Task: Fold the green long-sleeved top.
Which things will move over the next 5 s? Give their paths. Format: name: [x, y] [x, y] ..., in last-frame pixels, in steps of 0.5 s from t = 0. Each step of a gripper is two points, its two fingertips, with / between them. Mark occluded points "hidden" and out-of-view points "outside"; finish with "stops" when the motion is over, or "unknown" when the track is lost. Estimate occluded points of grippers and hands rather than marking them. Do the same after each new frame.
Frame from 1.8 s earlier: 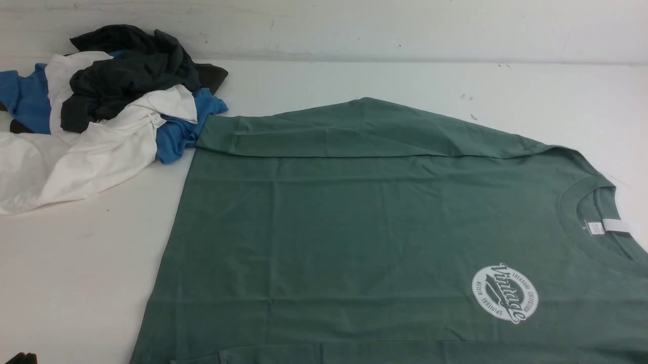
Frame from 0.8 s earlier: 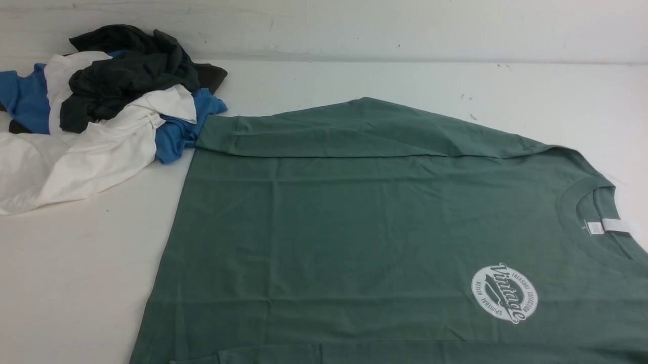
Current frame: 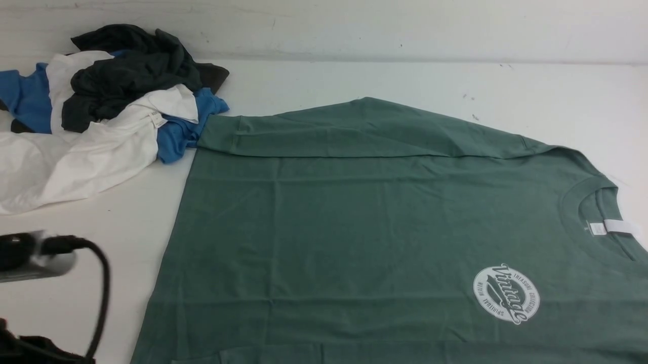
robot's left gripper: outside [145, 363]/[145, 363] outside outside outside [203, 238]/[203, 238] [217, 131]/[218, 131] [209, 159]/[210, 160] [178, 166]/[192, 171] [181, 256]/[181, 256] [183, 317]/[183, 317]
robot's right gripper: outside [639, 330]/[639, 330] [613, 326]/[614, 326] [613, 325]/[613, 325] [613, 325]/[613, 325] [613, 325]/[613, 325] [613, 316]/[613, 316] [613, 317]/[613, 316] [600, 283]/[600, 283] [504, 312]/[504, 312] [479, 336]/[479, 336]

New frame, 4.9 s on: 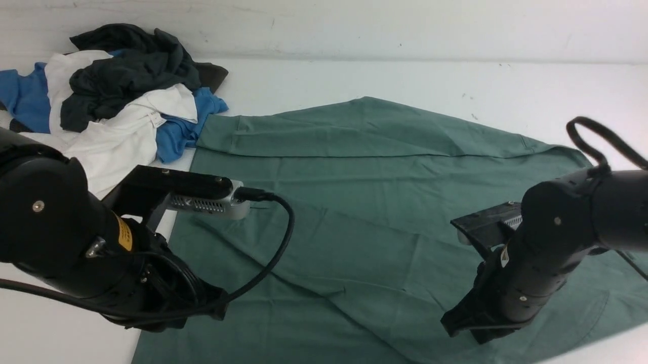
green long-sleeved top: [385, 247] [389, 250] [410, 269] [421, 280] [421, 280] [421, 280] [421, 280] [420, 279] [420, 282] stops
robot's left gripper: [181, 316]/[181, 316] [185, 319]/[185, 319] [186, 319]/[186, 319] [182, 229]/[182, 229] [216, 163]/[227, 165] [220, 171]/[247, 176] [229, 177]/[239, 178] [225, 151]/[227, 152] [227, 151]/[229, 151] [204, 242]/[207, 243] [188, 290]/[190, 290]
robot's right gripper: [479, 331]/[479, 331] [495, 363]/[496, 363] outside outside outside outside outside [561, 363]/[561, 362] [624, 293]/[625, 293] [631, 285]/[632, 285] [622, 287]/[623, 287]

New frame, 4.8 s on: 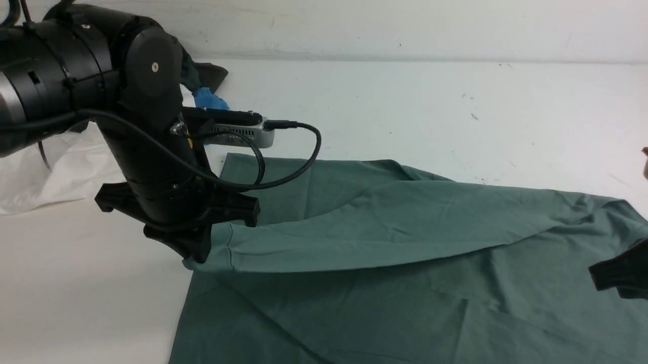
green long-sleeved top: [419, 285] [417, 287] [417, 287] [417, 287] [417, 287] [417, 287] [417, 287] [417, 287] [417, 286] [417, 285] [415, 270]
robot's left gripper: [196, 253]/[199, 253] [186, 305]/[192, 306] [169, 340]/[201, 346] outside outside outside outside outside outside outside outside
robot's right gripper: [626, 286]/[627, 286] [616, 289]/[617, 289] [613, 290]/[613, 290] [607, 297]/[607, 297] [594, 297]/[595, 296] [587, 305]/[588, 305] [587, 305]/[588, 305] [589, 309]/[589, 309] outside outside outside

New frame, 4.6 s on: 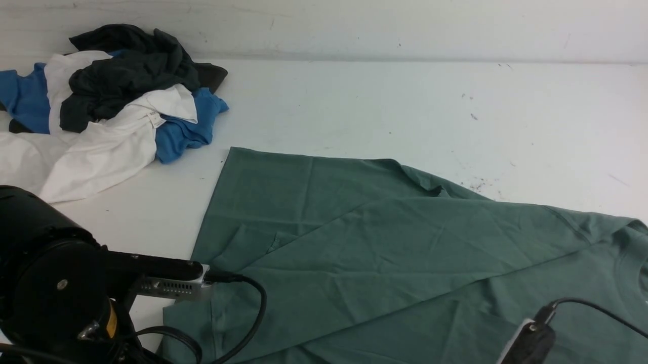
green long-sleeved top: [417, 285] [414, 266] [412, 247] [409, 227] [403, 211] [408, 215] stops
robot's left gripper: outside outside [153, 277]/[154, 277] [176, 96]/[176, 96] [209, 99]/[209, 99] [207, 108]/[218, 106] [273, 69]/[274, 69] [280, 200]/[280, 200] [260, 216]/[260, 216] [259, 216]/[259, 216] [223, 108]/[223, 108]
robot's right gripper: outside outside outside [540, 165]/[542, 163] [474, 140]/[476, 139] [448, 154]/[461, 148] [534, 140]/[554, 133] outside [636, 221]/outside outside outside

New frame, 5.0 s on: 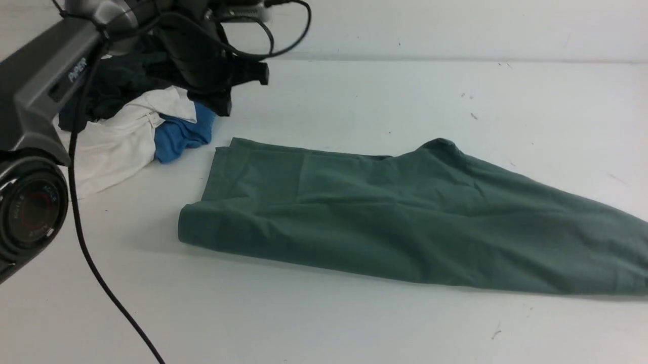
green long-sleeved top: [410, 217] [410, 217] [410, 217] [408, 215] [404, 211] [406, 206] [409, 201] [412, 207] stops
robot's left gripper: [223, 108]/[223, 108] [203, 136]/[223, 135] [222, 151]/[234, 151] [223, 112]/[224, 112] [231, 102]/[233, 102] [233, 84]/[235, 84] [236, 104]/[242, 105] [224, 82]/[240, 83] [233, 171]/[233, 171] [201, 221]/[201, 221] [166, 183]/[166, 183]
robot's right gripper: outside [608, 163]/[608, 163] [572, 154]/[572, 154] [501, 113]/[513, 113] [432, 154]/[457, 149] [475, 135]/[475, 135] [468, 139]/[471, 138] [507, 132]/[533, 126] [617, 205]/[617, 205] [626, 233]/[626, 233] outside

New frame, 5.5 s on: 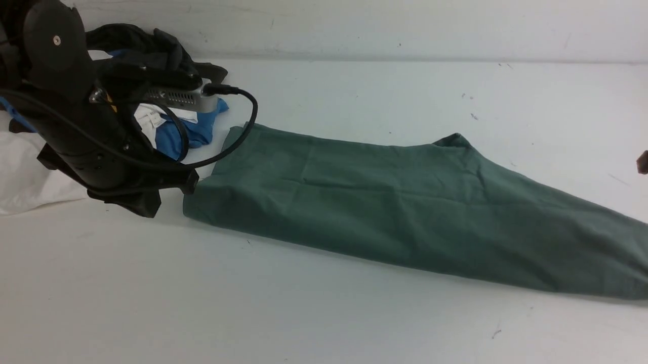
green long-sleeved top: [412, 207] [414, 209] [439, 214] [479, 207] [421, 204] [384, 207] [364, 210] [361, 211] stops
robot's left gripper: [151, 208]/[151, 208] [157, 204]/[157, 204] [157, 203]/[157, 203] [156, 206]/[156, 206] [166, 207]/[166, 207] [168, 207]/[168, 207] [171, 202]/[171, 202] [174, 202]/[174, 202] [283, 186]/[283, 186] [272, 242]/[272, 242] [254, 248]/[254, 248]
robot's right gripper: outside [609, 258]/outside outside outside [451, 111]/[459, 113] [344, 146]/[351, 149] [293, 159]/[308, 168] [301, 144]/[325, 157] [382, 172]/[383, 172] [381, 237]/[381, 237] [389, 246]/[389, 246]

